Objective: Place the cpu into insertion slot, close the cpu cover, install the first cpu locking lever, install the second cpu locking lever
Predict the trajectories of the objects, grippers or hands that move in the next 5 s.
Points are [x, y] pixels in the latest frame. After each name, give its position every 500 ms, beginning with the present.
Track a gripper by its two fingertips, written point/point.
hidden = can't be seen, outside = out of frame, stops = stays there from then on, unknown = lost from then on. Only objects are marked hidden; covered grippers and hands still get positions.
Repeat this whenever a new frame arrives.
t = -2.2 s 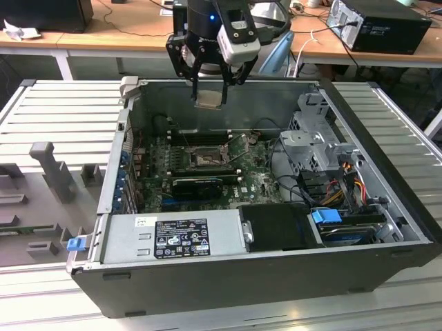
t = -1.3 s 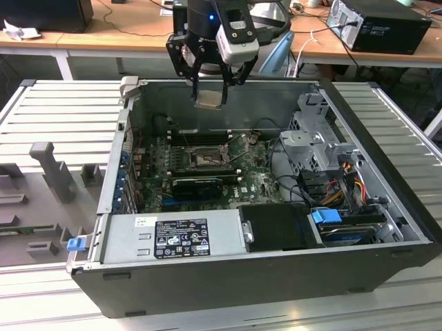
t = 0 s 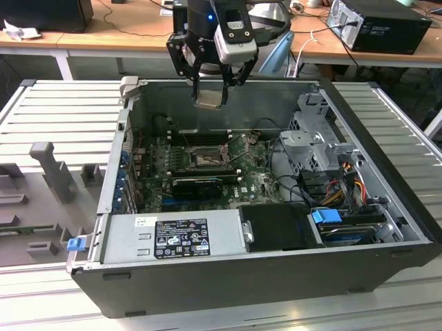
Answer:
gripper: [223, 103]/[199, 99] [223, 104]/[199, 99] [224, 105]/[201, 98] [224, 105]/[202, 98] [224, 106]/[203, 98] [224, 107]/[203, 98] [225, 107]/[205, 98] [225, 108]/[206, 98] stops

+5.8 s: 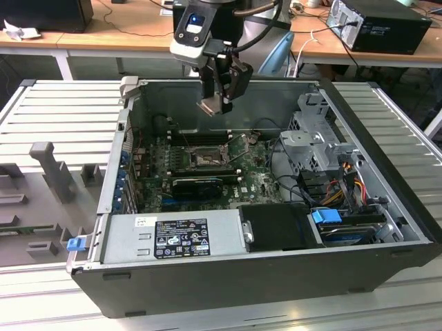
silver square CPU chip: [214, 105] [215, 106] [216, 107] [217, 109] [217, 110] [217, 111] [217, 112] [217, 115] [217, 118] [217, 120] [217, 123]
gripper: [224, 114]/[210, 101] [224, 116]/[212, 102] [223, 117]/[213, 103] [223, 118]/[214, 104] [222, 120]/[216, 106] [221, 122]/[217, 107] [220, 123]/[218, 108] [219, 126]/[218, 111] [219, 128]/[219, 113] [219, 130]/[218, 116] [219, 134]/[217, 119]

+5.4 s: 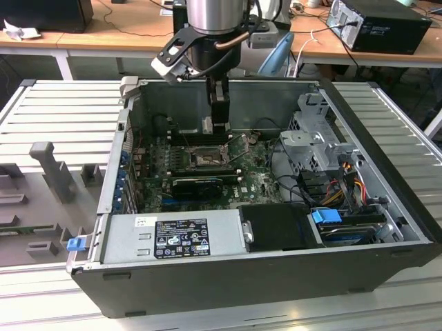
silver square CPU chip: [216, 125] [216, 129] [215, 133] [215, 137] [214, 140] [214, 143] [213, 147] [212, 148] stops
gripper: [219, 136]/[217, 121] [218, 139]/[217, 124] [218, 143]/[216, 128] [218, 147]/[216, 132] [217, 150]/[215, 135] [217, 153]/[215, 138] [215, 157]/[213, 142] [214, 157]/[212, 143] stops

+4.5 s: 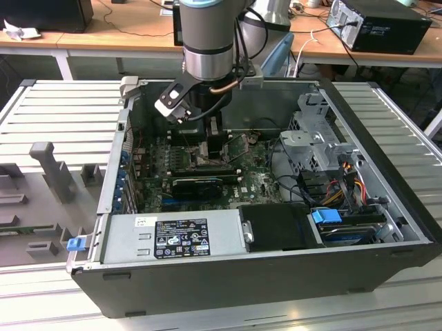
gripper: [214, 159]/[212, 145] [214, 160]/[212, 145] [214, 161]/[212, 146] [213, 161]/[211, 147] [213, 159]/[211, 145] [211, 162]/[209, 148] [210, 163]/[209, 149] [210, 164]/[208, 150] stops

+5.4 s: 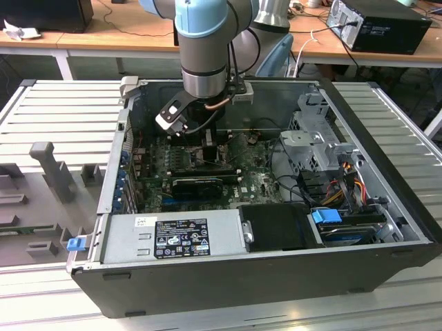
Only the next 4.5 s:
gripper: [209, 166]/[208, 153] [209, 167]/[208, 152] [210, 167]/[208, 151] [210, 166]/[208, 150] [210, 165]/[208, 149] [210, 165]/[208, 149] [210, 164]/[208, 148] [210, 163]/[208, 147] [209, 160]/[208, 151] [209, 155]/[209, 155]

